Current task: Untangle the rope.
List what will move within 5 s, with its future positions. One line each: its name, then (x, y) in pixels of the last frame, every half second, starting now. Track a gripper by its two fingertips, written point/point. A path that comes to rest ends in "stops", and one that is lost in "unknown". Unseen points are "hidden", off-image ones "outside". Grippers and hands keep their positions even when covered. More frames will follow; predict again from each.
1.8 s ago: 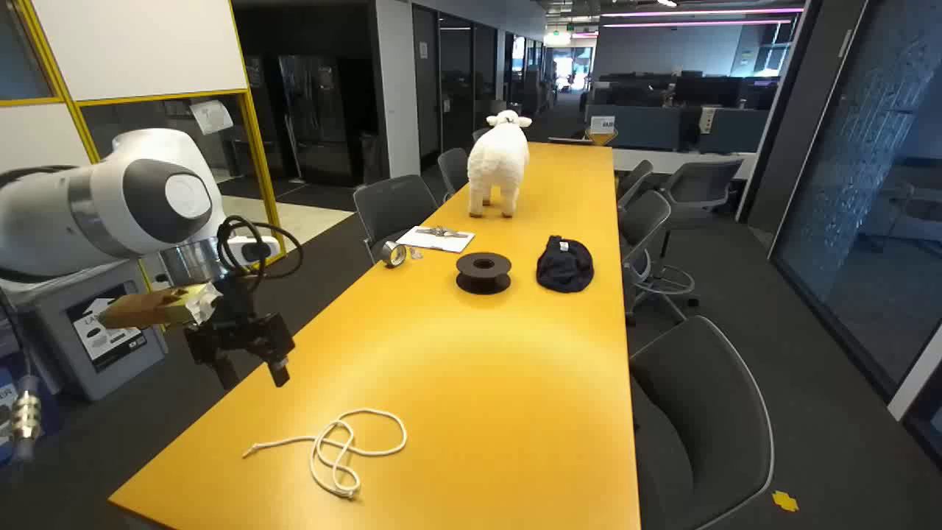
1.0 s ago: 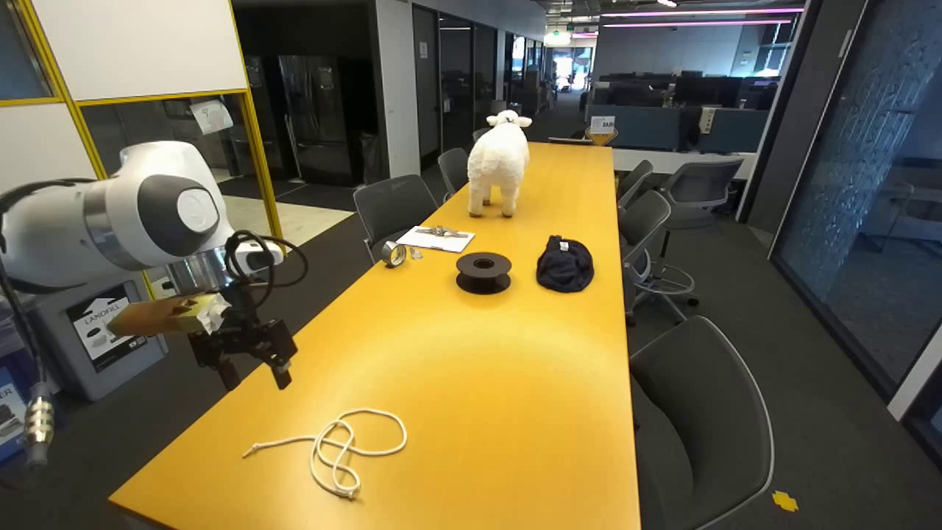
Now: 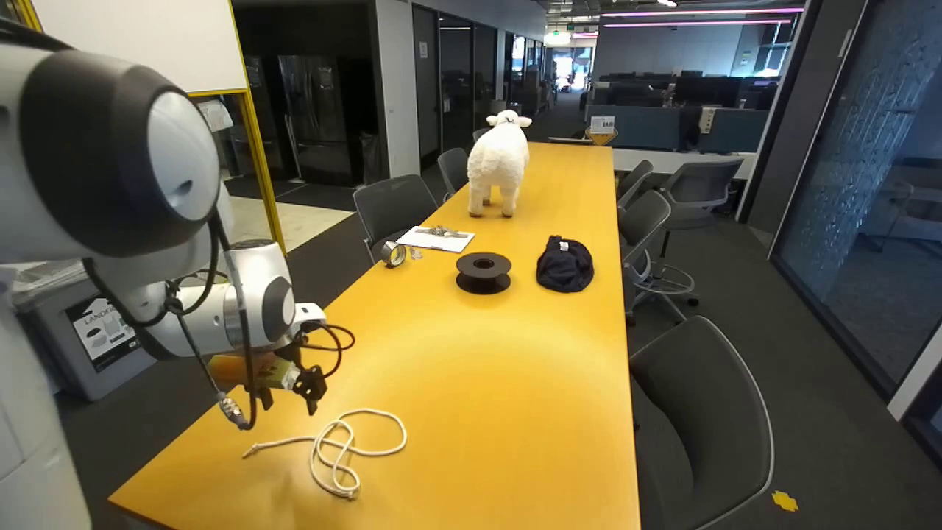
gripper: (312, 410)/(270, 406) (313, 417)/(274, 412) (314, 427)/(277, 419) (316, 430)/(281, 420) (318, 431)/(283, 420) (322, 431)/(287, 419) stops

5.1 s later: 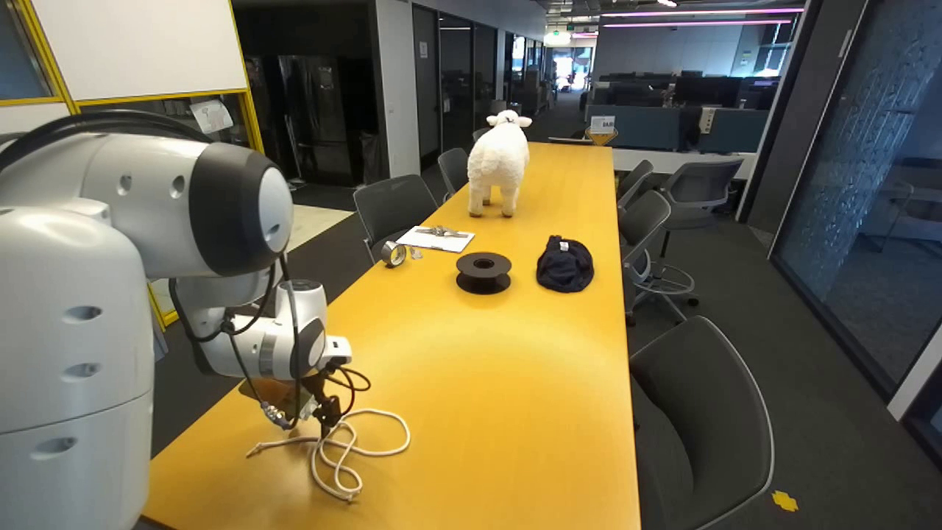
white rope: (341, 449) (342, 449) (340, 449) (331, 446) (325, 443) (332, 439) (356, 443) (377, 453) (385, 457) (393, 461) (397, 464)
gripper: (324, 433)/(290, 420) (326, 435)/(293, 421) (324, 436)/(296, 423) (315, 434)/(306, 430) (312, 428)/(309, 427) (337, 395)/(334, 394) (402, 400)/(399, 398) (430, 433)/(426, 431) (440, 437)/(437, 434) (460, 486)/(456, 483) (464, 520)/(461, 516)

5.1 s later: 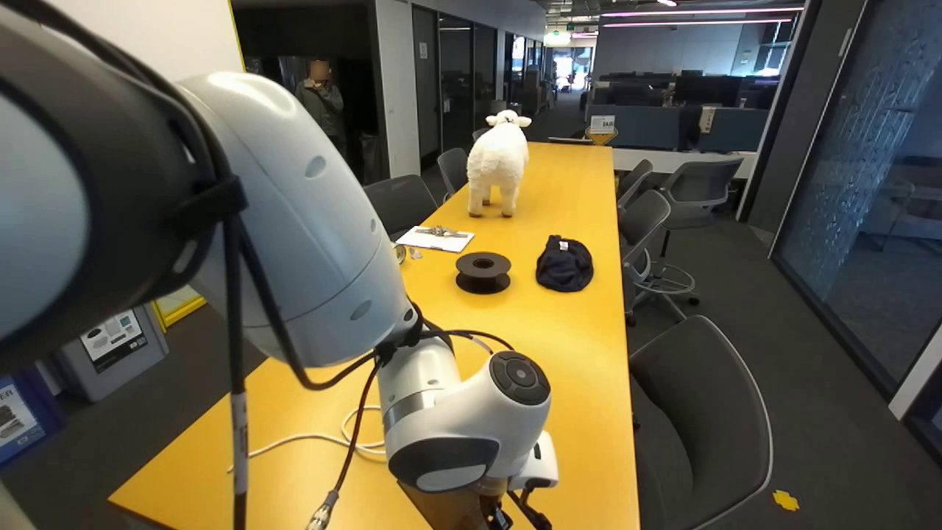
gripper: (465, 522)/(461, 517) (476, 517)/(472, 513) (490, 499)/(486, 496) (504, 493)/(490, 479) (498, 484)/(462, 455) (418, 448)/(379, 428) (387, 422)/(350, 405) (365, 410)/(343, 386) (362, 398)/(355, 371) (366, 406)/(369, 380) (365, 409)/(371, 384)

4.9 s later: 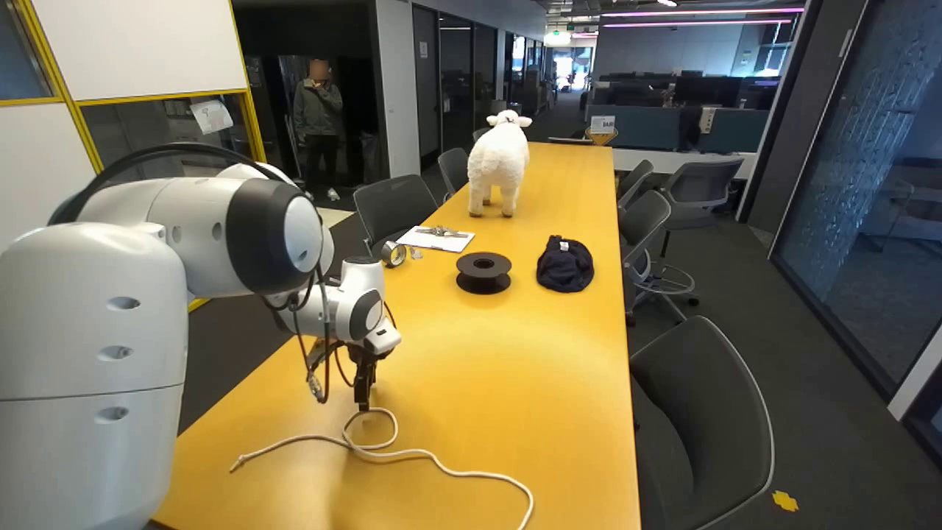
white rope: (399, 459) (399, 459) (399, 459) (399, 459) (400, 456) (402, 452) (403, 440) (402, 419) (405, 420) (416, 432) (422, 432)
gripper: (365, 409)/(371, 383) (373, 412)/(379, 385) (380, 415)/(385, 387) (384, 414)/(388, 386) (385, 407)/(387, 395) (387, 397)/(387, 396) (390, 365)/(390, 364) (369, 323)/(369, 322) (370, 312)/(369, 311) (433, 383)/(432, 381) (441, 379)/(440, 378)

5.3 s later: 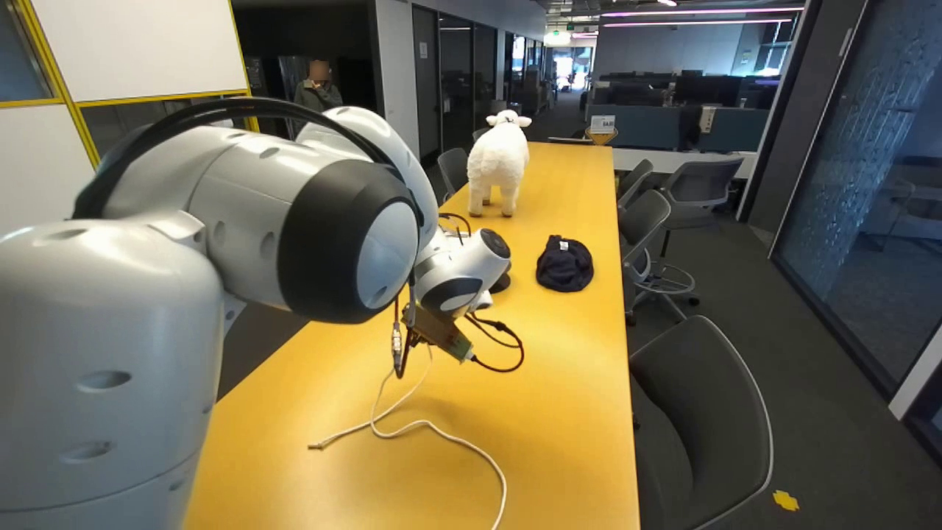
white rope: (419, 423) (411, 407) (419, 414) (426, 420) (426, 416) (413, 406) (400, 392) (414, 401) (416, 406) stops
gripper: (414, 346)/(413, 345) (385, 319)/(384, 319) (402, 337)/(401, 337) (435, 363)/(433, 363) (434, 359)/(433, 359) (371, 320)/(369, 320) (366, 297)/(365, 297) (407, 325)/(406, 325) (415, 334)/(414, 335) (431, 346)/(429, 346) (453, 350)/(435, 348)

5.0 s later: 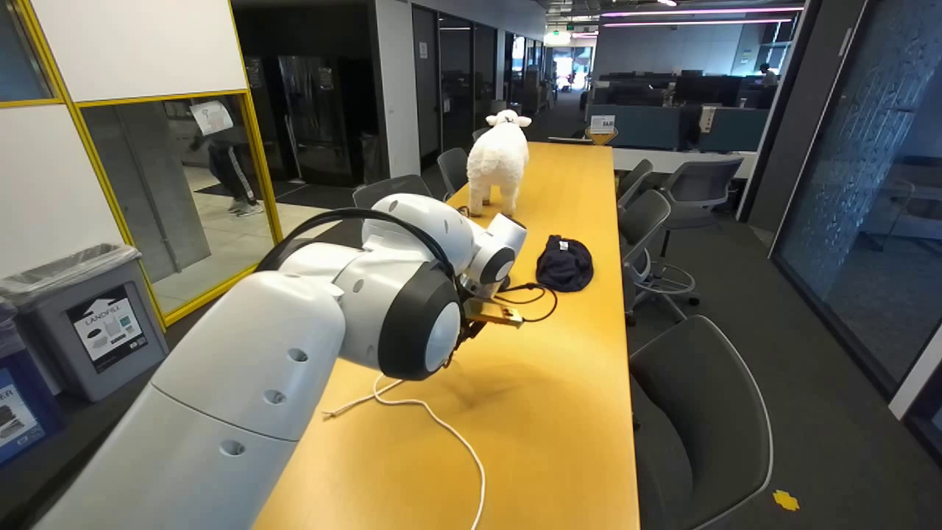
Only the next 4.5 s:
white rope: (421, 411) (421, 411) (421, 411) (421, 411) (421, 411) (421, 411) (421, 411) (424, 412) (440, 416) (457, 429)
gripper: (453, 350)/(435, 348) (444, 359)/(411, 351) (407, 359)/(376, 348) (382, 348)/(355, 338) (387, 369)/(367, 356) (393, 380)/(374, 365) (393, 389)/(378, 377) (391, 387)/(387, 383) (415, 386)/(415, 385) (446, 413)/(445, 413)

